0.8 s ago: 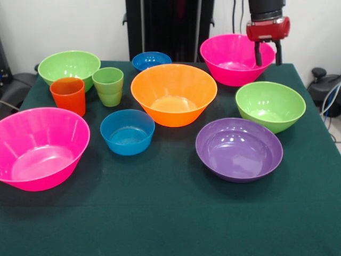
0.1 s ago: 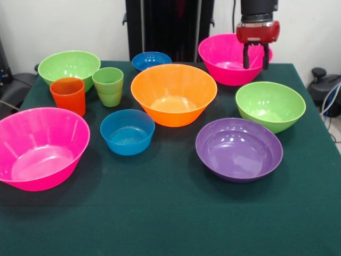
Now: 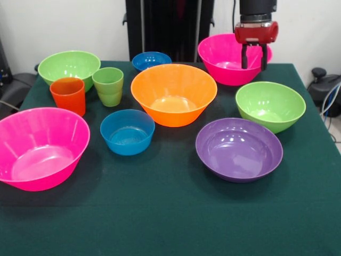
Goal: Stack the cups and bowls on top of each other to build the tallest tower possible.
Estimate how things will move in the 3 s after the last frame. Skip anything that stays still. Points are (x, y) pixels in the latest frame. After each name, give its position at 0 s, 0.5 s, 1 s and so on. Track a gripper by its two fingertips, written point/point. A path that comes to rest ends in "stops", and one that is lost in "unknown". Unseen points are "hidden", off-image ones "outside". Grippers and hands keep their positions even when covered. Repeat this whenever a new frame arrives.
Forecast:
large pink bowl: (234, 59) (233, 57) (227, 59) (222, 59) (229, 44) (242, 19) (250, 1)
gripper: (263, 70)/(249, 69) (258, 74)/(244, 73) (256, 75)/(249, 75) (256, 72)/(249, 72) (254, 38)/(254, 38) outside outside

